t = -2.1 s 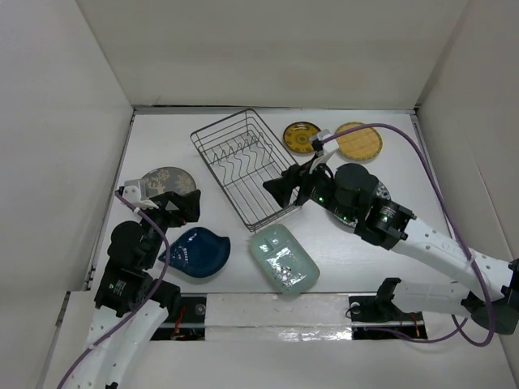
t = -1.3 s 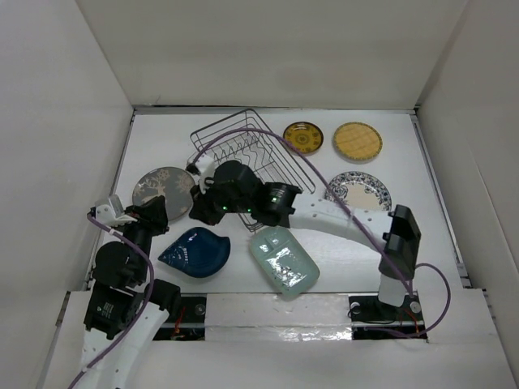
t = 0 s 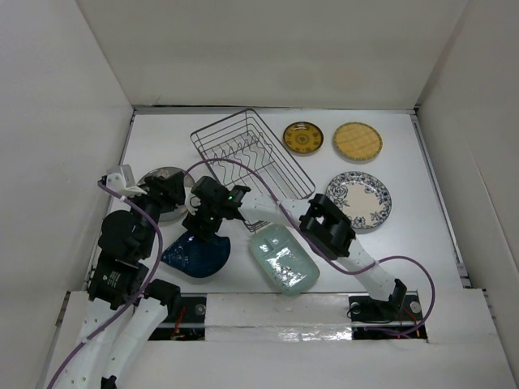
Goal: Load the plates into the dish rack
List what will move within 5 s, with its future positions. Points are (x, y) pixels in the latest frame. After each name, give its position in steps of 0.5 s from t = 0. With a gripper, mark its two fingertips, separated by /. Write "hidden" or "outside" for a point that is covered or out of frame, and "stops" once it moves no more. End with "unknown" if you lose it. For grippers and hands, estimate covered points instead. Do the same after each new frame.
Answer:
dark blue leaf-shaped plate: (197, 253) (192, 263) (201, 217) (253, 143) hidden hidden hidden (261, 137) (259, 140) (258, 141) (254, 142)
left gripper: (156, 177)/(183, 173) (153, 184)/(174, 181) (149, 183)/(172, 179) (164, 189)/(189, 188) (170, 190)/(194, 190) stops
right gripper: (189, 228)/(206, 240) (195, 238)/(199, 242) (210, 195)/(213, 200) (262, 133)/(264, 138) (269, 122)/(272, 125) (263, 126)/(267, 126) (259, 130)/(264, 129) (259, 133)/(264, 132) (259, 135)/(263, 133) (256, 137)/(262, 135) (252, 136)/(261, 132)

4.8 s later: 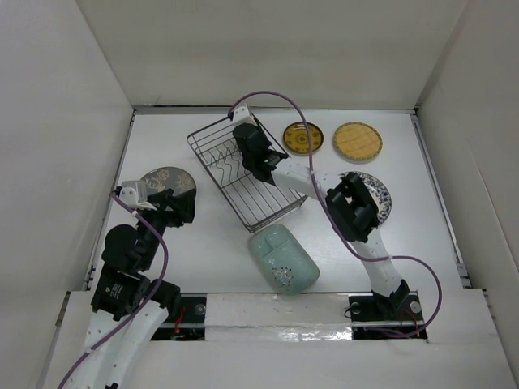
small yellow plate with dark rim: (302, 138) (302, 138) (302, 138) (302, 138) (307, 130) (306, 105) (253, 116) (250, 129) (251, 134) (250, 139) (253, 144)
right gripper: (250, 138)/(259, 135) (256, 133)/(264, 127) (344, 142)/(349, 152) (324, 139)/(331, 147) (327, 135)/(331, 140) (324, 114)/(326, 119) (258, 122)/(262, 122) (250, 131)/(255, 129) (251, 136)/(255, 133) (250, 141)/(255, 138) (251, 146)/(258, 143)

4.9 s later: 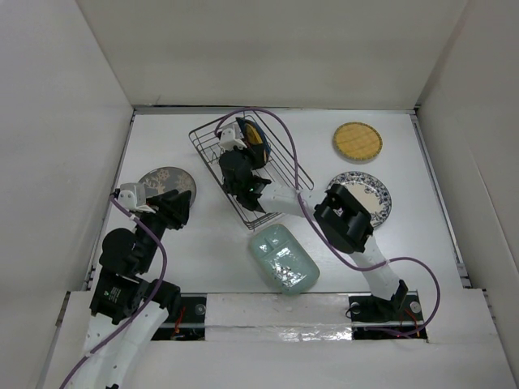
pale green rectangular plate: (284, 259) (284, 259) (284, 259) (284, 259) (277, 262) (275, 273) (262, 202) (252, 143) (251, 140) (249, 142) (248, 144)
right gripper: (252, 146)/(257, 143) (248, 145)/(260, 141) (279, 198)/(287, 207) (296, 235)/(296, 250) (296, 257)/(293, 266) (298, 269)/(295, 274) (283, 195)/(283, 201) (258, 140)/(261, 141) (246, 141)/(251, 138) (244, 145)/(249, 142) (243, 146)/(248, 144)

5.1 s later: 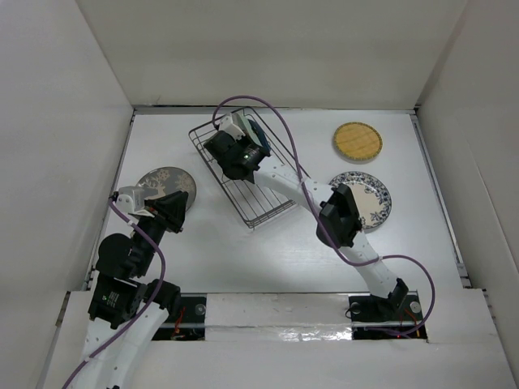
dark blue leaf-shaped plate: (255, 140) (255, 140) (255, 140) (255, 140) (255, 140) hidden hidden hidden (267, 138) (274, 139) (278, 144)
small yellow plate with dark rim: hidden hidden (251, 146) hidden hidden hidden hidden hidden (264, 143) (270, 144) hidden
pale green rectangular plate: (248, 144) (250, 146) (249, 147) (248, 150) (247, 153) (248, 153) (250, 154) (253, 155) (258, 153) (265, 151) (268, 158)
wire dish rack: (251, 166) (250, 165) (250, 165) (250, 165) (250, 165) (250, 165) (251, 165) (253, 167) (256, 166) (260, 164) (263, 169)
right gripper: (242, 147)/(247, 144) (245, 149)/(249, 146) (243, 148)/(249, 145) (241, 145)/(255, 139) (239, 127)/(253, 156) (240, 126)/(255, 156) (245, 140)/(258, 160) (249, 148)/(259, 158) (255, 153)/(265, 154) (261, 155)/(272, 154) (264, 158)/(274, 158)

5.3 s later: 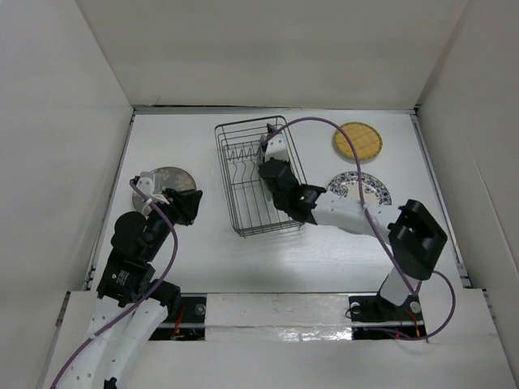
white plate with blue floral rim: (358, 200) (358, 200) (358, 200) (358, 200) (358, 200) (358, 200) (358, 200) (358, 200) (357, 199) (362, 195) (369, 157)
right gripper: (264, 160)/(273, 161) (259, 144)/(268, 174) (255, 150)/(268, 168) (263, 160)/(274, 159) (265, 155)/(272, 153) (264, 152)/(273, 149) (320, 168)/(329, 173) (382, 196)/(390, 209) (377, 213)/(386, 224) (381, 211)/(385, 217) (392, 174)/(395, 182)

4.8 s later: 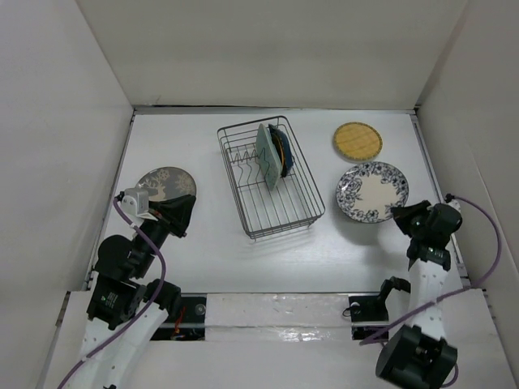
white plate with blue floral rim: (372, 192) (321, 132) (253, 124) (259, 134) (259, 139) (258, 148) stops
right gripper: (392, 209)/(395, 216) (343, 135)/(346, 145) (266, 110)/(269, 119) (255, 134)/(261, 132) (255, 140)/(260, 139) (251, 151)/(258, 149) (255, 151)/(264, 149) (318, 109)/(308, 137) (362, 152)/(369, 161) (367, 154)/(371, 165) (365, 157)/(368, 162)

